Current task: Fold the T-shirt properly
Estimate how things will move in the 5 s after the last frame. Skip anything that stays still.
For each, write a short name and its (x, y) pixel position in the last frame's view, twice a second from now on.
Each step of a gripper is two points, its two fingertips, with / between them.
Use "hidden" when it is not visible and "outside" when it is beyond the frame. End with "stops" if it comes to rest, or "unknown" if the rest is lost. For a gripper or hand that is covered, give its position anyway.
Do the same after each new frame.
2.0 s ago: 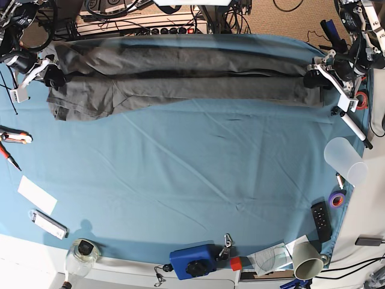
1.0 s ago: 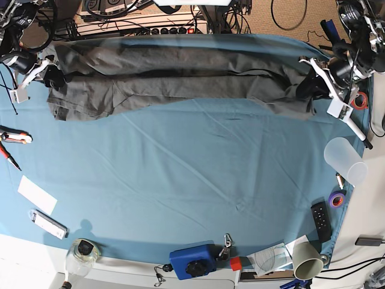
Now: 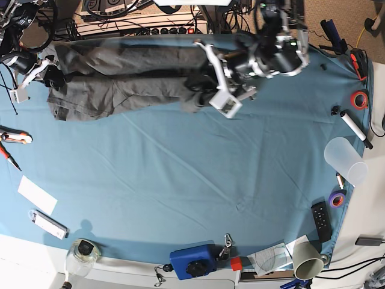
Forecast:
dark grey T-shirt: (138, 77) (132, 77) (131, 78) (131, 78) (131, 78) (131, 78) (131, 78) (131, 78) (131, 78) (129, 78) (119, 82)
robot's left gripper: (190, 91)/(187, 89) (142, 80)/(139, 77) (138, 91)/(136, 88) (146, 99)/(131, 82) (181, 99)/(180, 99) (273, 116)/(272, 116) (293, 105)/(293, 105) (293, 93)/(293, 92) (287, 92)/(287, 92) stops
robot's right gripper: (65, 78)/(60, 79) (65, 78)/(60, 79) (65, 78)/(60, 79) (65, 78)/(60, 79) (65, 78)/(60, 79) (64, 97)/(58, 98) (65, 84)/(52, 85) (59, 80)/(45, 81) (64, 85)/(55, 83) (79, 79)/(73, 78) (79, 77)/(78, 77)

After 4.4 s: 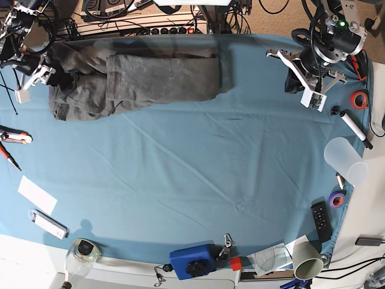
dark grey T-shirt: (131, 78) (121, 81) (111, 84) (105, 86) (105, 86) (105, 86) (106, 86) (106, 85) (106, 85) (97, 92) (95, 97)
robot's left gripper: (287, 93)/(286, 93) (287, 93)/(286, 93) (287, 93)/(286, 93) (287, 94)/(286, 94) (287, 92)/(286, 92) (286, 86)/(286, 86) (286, 80)/(285, 80) stops
robot's right gripper: (76, 80)/(67, 78) (78, 76)/(77, 76) (50, 104)/(49, 104) (40, 103)/(39, 103) (27, 105)/(20, 106) (16, 107)/(4, 108) (39, 94)/(30, 91) (58, 94)/(50, 92) (54, 93)/(54, 93) (14, 119)/(14, 118) (11, 141)/(11, 141)

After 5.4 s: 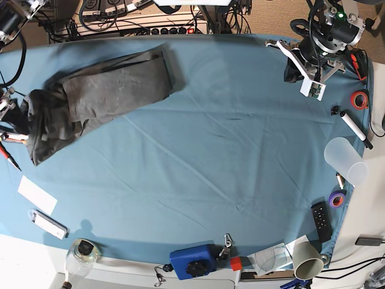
dark grey T-shirt: (96, 100) (110, 96) (123, 92) (122, 91) (122, 91) (122, 90) (121, 89) (121, 88) (121, 88) (126, 93) (126, 90)
robot's right gripper: (32, 127)/(32, 127) (70, 102)/(70, 103) (134, 78)/(133, 78) (159, 69)/(157, 72) (146, 83)/(143, 87) (95, 102)/(95, 102) (128, 80)/(127, 81) (126, 52)/(125, 53) (105, 91)/(104, 92) (117, 95)/(116, 95) (116, 98)/(116, 99)

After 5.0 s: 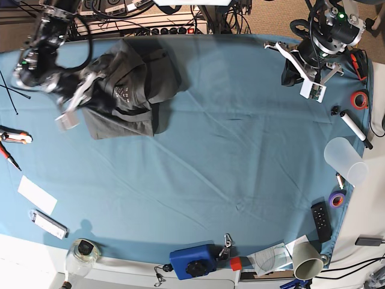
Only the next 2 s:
robot's left gripper: (284, 86)/(283, 86) (296, 81)/(296, 81) (302, 33)/(302, 33) outside outside
robot's right gripper: (116, 98)/(116, 99) (62, 82)/(61, 83) (80, 21)/(79, 22) outside outside

